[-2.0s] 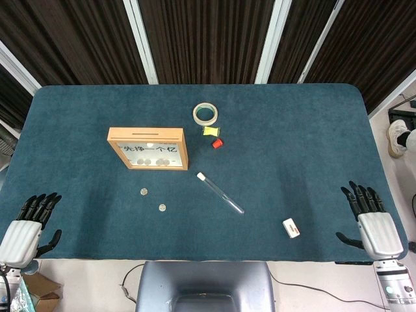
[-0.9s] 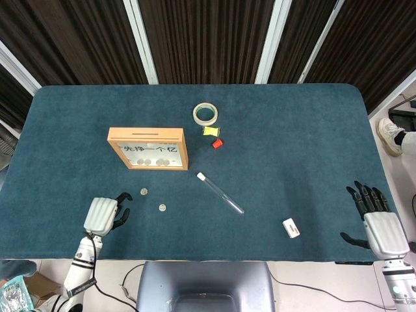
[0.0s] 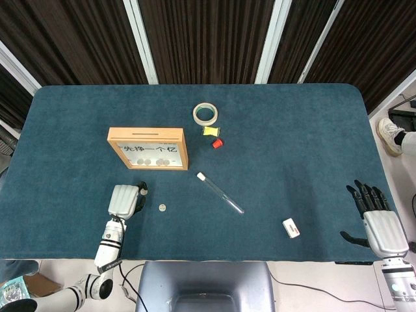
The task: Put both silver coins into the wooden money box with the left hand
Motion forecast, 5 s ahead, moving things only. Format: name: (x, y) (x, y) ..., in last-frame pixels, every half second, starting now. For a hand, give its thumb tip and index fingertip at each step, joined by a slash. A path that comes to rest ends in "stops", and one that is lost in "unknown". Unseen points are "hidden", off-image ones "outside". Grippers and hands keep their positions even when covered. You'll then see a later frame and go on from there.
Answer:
silver coin: (144, 191) (144, 191) (144, 191) (144, 191) (143, 191) (143, 191) (142, 190) (143, 190) (143, 189) (135, 177) (112, 144)
left robot hand: (144, 197)/(146, 190) (143, 197)/(145, 190) (143, 196)/(144, 190) (143, 196)/(144, 190) (143, 195)/(144, 190) (142, 194)/(143, 189) (142, 193)/(143, 187) (143, 192)/(144, 188) (142, 190)/(144, 187) (133, 178)/(136, 176) (109, 145)/(112, 142)

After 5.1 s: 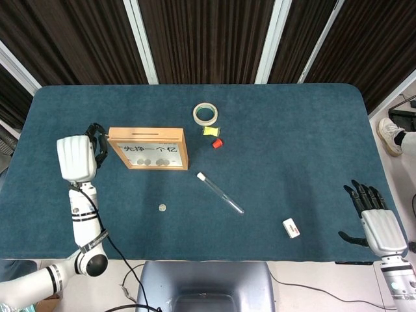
silver coin: (107, 136) (120, 125) hidden hidden hidden (151, 162) stops
left robot hand: (103, 137)/(106, 134) (118, 127)/(120, 122) (135, 131)/(136, 125) (141, 134)/(141, 128) (143, 136)/(143, 126) (151, 143)/(150, 125) (153, 188)/(156, 171) (156, 211)/(159, 197) (163, 220)/(166, 208) (163, 216)/(165, 207) (162, 213)/(164, 206)
right robot hand: (339, 233)/(344, 186) (340, 231)/(346, 185) (342, 232)/(348, 184) (344, 231)/(351, 183) (345, 231)/(352, 183) (345, 231)/(352, 184) (340, 235)/(345, 188) (339, 236)/(344, 189) (341, 235)/(345, 188) (346, 233)/(354, 185) (346, 233)/(354, 185)

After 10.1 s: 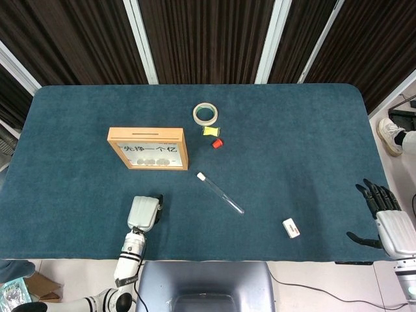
silver coin: (159, 207) (156, 204) (155, 204) (152, 191) (139, 158) (128, 127) (134, 128) (136, 130) (139, 131) (140, 132) (141, 141)
left robot hand: (160, 209)/(161, 203) (157, 207)/(158, 201) (156, 206)/(157, 201) (152, 194)/(153, 190) (139, 160)/(139, 156) (128, 129)/(128, 125) (134, 130)/(134, 126) (136, 131)/(137, 128) (138, 132)/(139, 129) (139, 133)/(140, 129) (137, 145)/(140, 133)

